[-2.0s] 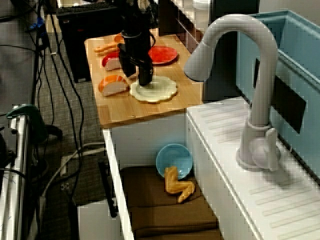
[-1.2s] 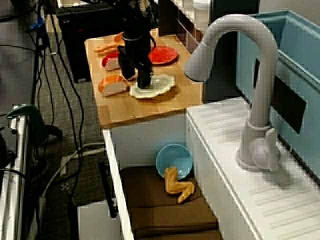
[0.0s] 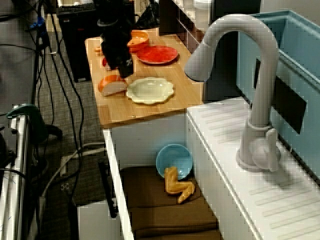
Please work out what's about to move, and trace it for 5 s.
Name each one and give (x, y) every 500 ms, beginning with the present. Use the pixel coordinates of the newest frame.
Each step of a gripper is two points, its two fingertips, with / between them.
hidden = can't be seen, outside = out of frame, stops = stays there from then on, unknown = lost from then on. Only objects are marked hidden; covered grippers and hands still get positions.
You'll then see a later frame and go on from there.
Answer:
orange salmon sushi: (113, 85) (113, 85) (113, 85) (113, 85) (114, 84) (118, 77) (130, 49) (130, 65) (132, 71) (134, 77) (136, 81)
black robot gripper: (114, 68)/(126, 76) (113, 71)/(124, 81) (113, 74)/(122, 84) (111, 79)/(121, 90) (111, 81)/(120, 90) (116, 75)/(124, 83) (130, 49)/(138, 56) (129, 64)/(138, 72) (131, 70)/(140, 77) (133, 75)/(141, 83) (134, 78)/(144, 87)

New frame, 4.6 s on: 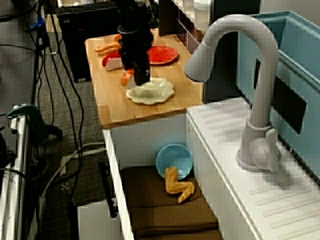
orange salmon sushi: (134, 78) (137, 81) (140, 85) (140, 85) (140, 84) (136, 84) (131, 78) (127, 64) (127, 52) (141, 40) (143, 37)
black robot gripper: (133, 76)/(142, 84) (134, 78)/(144, 87) (135, 80)/(147, 91) (135, 80)/(147, 91) (137, 80)/(149, 90) (134, 80)/(146, 89) (129, 76)/(138, 84) (124, 63)/(134, 69) (123, 51)/(135, 56) (135, 39)/(148, 43) (137, 36)/(150, 38)

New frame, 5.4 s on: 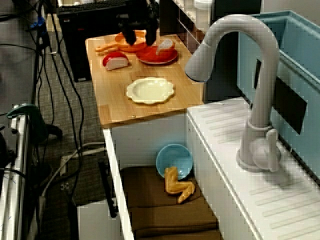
black robot gripper: (131, 43)/(150, 45) (130, 48)/(149, 49) (129, 45)/(145, 49) (131, 37)/(140, 43) (128, 43)/(132, 53) (119, 50)/(124, 60) (114, 50)/(120, 60) (107, 47)/(113, 57) (105, 47)/(113, 56) (106, 51)/(116, 60) (107, 54)/(116, 63)

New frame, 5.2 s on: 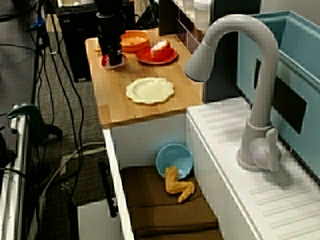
red tuna sushi: (114, 61) (114, 61) (124, 47) (136, 29) (141, 12) hidden hidden (147, 0) (147, 20) (148, 45) (142, 45)
black robot gripper: (107, 55)/(115, 65) (108, 57)/(115, 65) (120, 43)/(126, 50) (133, 25)/(138, 32) (138, 8)/(142, 14) outside outside (143, 0)/(147, 2) (143, 18)/(147, 23) (143, 41)/(147, 49) (135, 42)/(140, 50)

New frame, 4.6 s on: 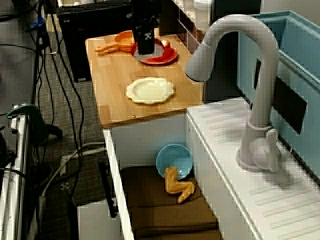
red tuna sushi: (148, 49) (141, 47) (139, 55) (142, 59) (143, 67) (144, 74) (145, 80) (145, 84) (145, 85) stops
black robot gripper: (142, 46)/(146, 54) (135, 44)/(140, 52) (134, 52)/(138, 60) (136, 57)/(141, 65) (137, 66)/(142, 74) (139, 73)/(143, 81) (140, 79)/(144, 87) (140, 81)/(145, 89) (138, 79)/(145, 89) (136, 75)/(144, 86) (130, 62)/(139, 72)

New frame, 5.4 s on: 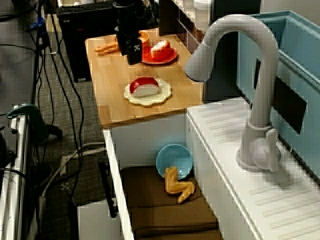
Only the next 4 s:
black robot gripper: (126, 55)/(135, 64) (122, 46)/(131, 55) (121, 40)/(130, 49) (119, 41)/(129, 50) (118, 41)/(128, 50) (121, 41)/(133, 49) (133, 43)/(147, 47) (146, 44)/(160, 48) (149, 45)/(162, 49)

